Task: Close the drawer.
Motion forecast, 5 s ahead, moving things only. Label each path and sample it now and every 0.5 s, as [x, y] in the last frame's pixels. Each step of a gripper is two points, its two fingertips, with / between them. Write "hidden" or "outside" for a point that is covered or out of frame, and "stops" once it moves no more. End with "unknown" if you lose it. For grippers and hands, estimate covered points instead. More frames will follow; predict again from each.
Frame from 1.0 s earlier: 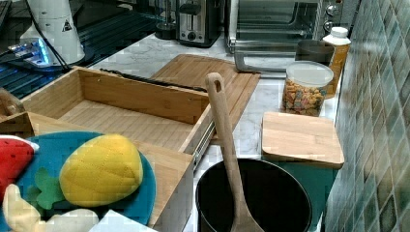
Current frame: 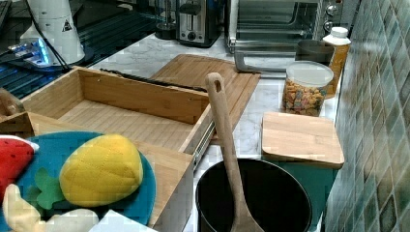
wooden drawer with black handle: [123, 115] [123, 115] [123, 115] [123, 116] [118, 120] [108, 129] [98, 139] [79, 157] [64, 172] stops
black robot gripper: outside outside [205, 69]/[209, 70] [191, 81]/[195, 83] [177, 92]/[181, 93] [163, 99]/[167, 101] [149, 107]/[153, 108] [130, 123]/[135, 124] [118, 136]/[123, 137] stops

